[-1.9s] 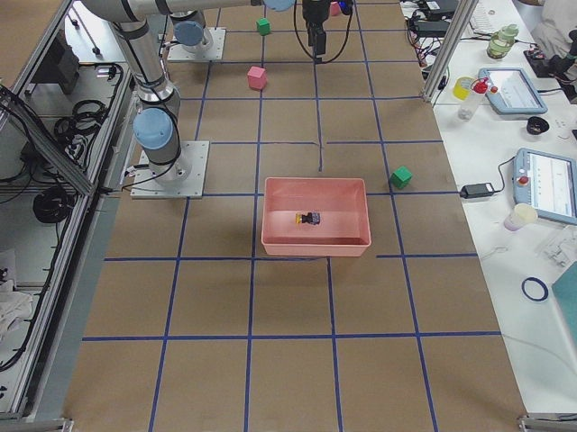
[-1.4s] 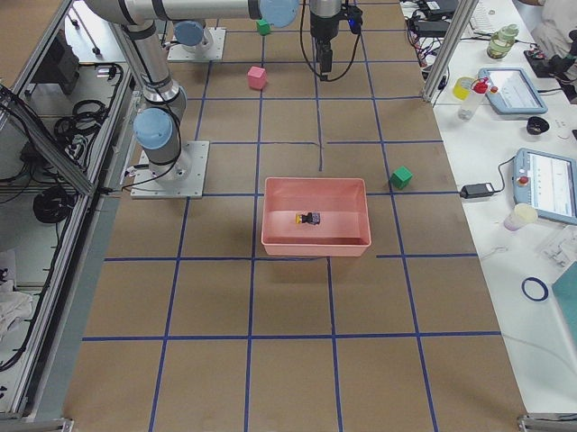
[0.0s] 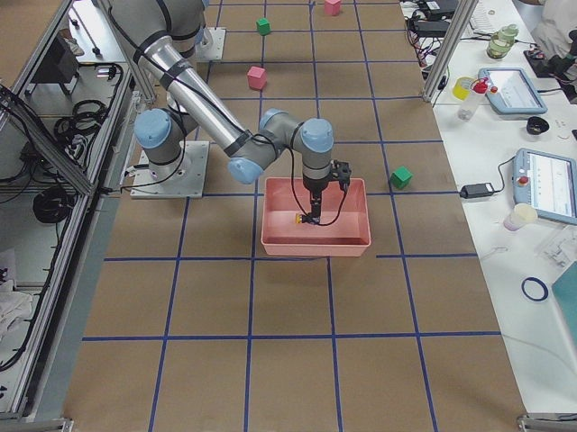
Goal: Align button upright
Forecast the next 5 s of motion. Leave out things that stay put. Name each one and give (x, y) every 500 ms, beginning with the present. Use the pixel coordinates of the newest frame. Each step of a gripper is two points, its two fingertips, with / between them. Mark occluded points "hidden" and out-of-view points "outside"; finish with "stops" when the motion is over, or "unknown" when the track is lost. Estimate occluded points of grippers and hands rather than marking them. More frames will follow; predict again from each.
yellow-capped black push button: (308, 218) (308, 218) (308, 218) (308, 218) (308, 218) (308, 218) (308, 218) (309, 217) (310, 214) (318, 186) (328, 148)
robot's right gripper: (315, 194)/(316, 216) (314, 200)/(315, 222) (314, 201)/(315, 224) (314, 202)/(315, 224) (316, 205)/(317, 227) (315, 206)/(317, 228) (315, 208)/(316, 227) (315, 214)/(316, 223) (316, 211)/(317, 221) (323, 194)/(325, 204) (338, 149)/(340, 158)

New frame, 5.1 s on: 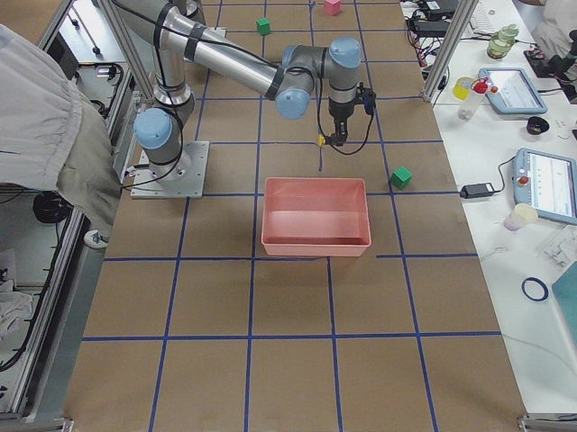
yellow-capped black push button: (331, 139) (319, 104) (311, 91) (307, 90) stops
robot's left gripper: outside outside outside outside outside outside outside outside outside outside outside/(319, 5)
robot's right gripper: (338, 138)/(340, 146) (326, 99)/(327, 107) (318, 87)/(320, 94) (312, 85)/(313, 92) (310, 87)/(312, 94) (309, 88)/(310, 94) (309, 86)/(310, 96) (316, 72)/(317, 87) (317, 64)/(319, 81) (315, 45)/(319, 63) (314, 43)/(317, 61)

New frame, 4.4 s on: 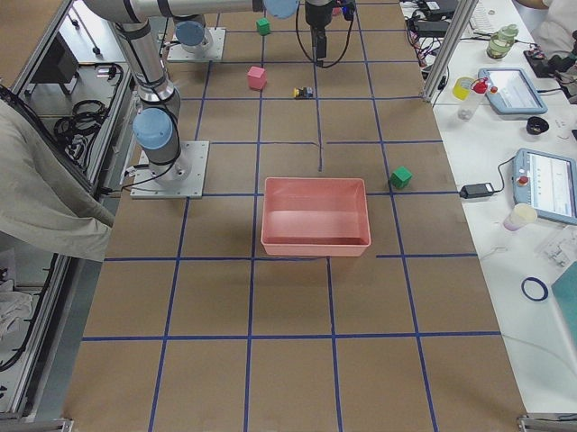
yellow-capped black push button: (304, 93) (304, 93) (304, 93) (304, 93) (304, 93) (304, 93) (304, 93) (304, 91) (306, 86) (307, 82) (307, 78)
robot's left gripper: outside outside/(316, 4) (327, 14)/(326, 26) (313, 47)/(313, 57) (301, 68)/(304, 78) (297, 81)/(300, 92) (296, 87)/(299, 97) (297, 92)/(298, 97) (301, 89)/(303, 93) (304, 79)/(312, 81) (304, 76)/(313, 77)

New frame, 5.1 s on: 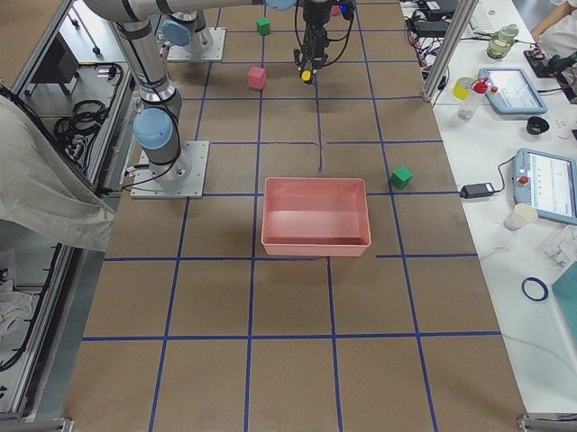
yellow-capped black push button: (307, 77) (306, 83) (304, 87) stops
robot's left gripper: (303, 77)/(312, 79) (300, 82)/(310, 84) (300, 86)/(310, 88) (300, 86)/(309, 88) (298, 85)/(311, 88) (300, 75)/(320, 79) (313, 49)/(333, 51) (319, 4)/(332, 12) outside outside outside

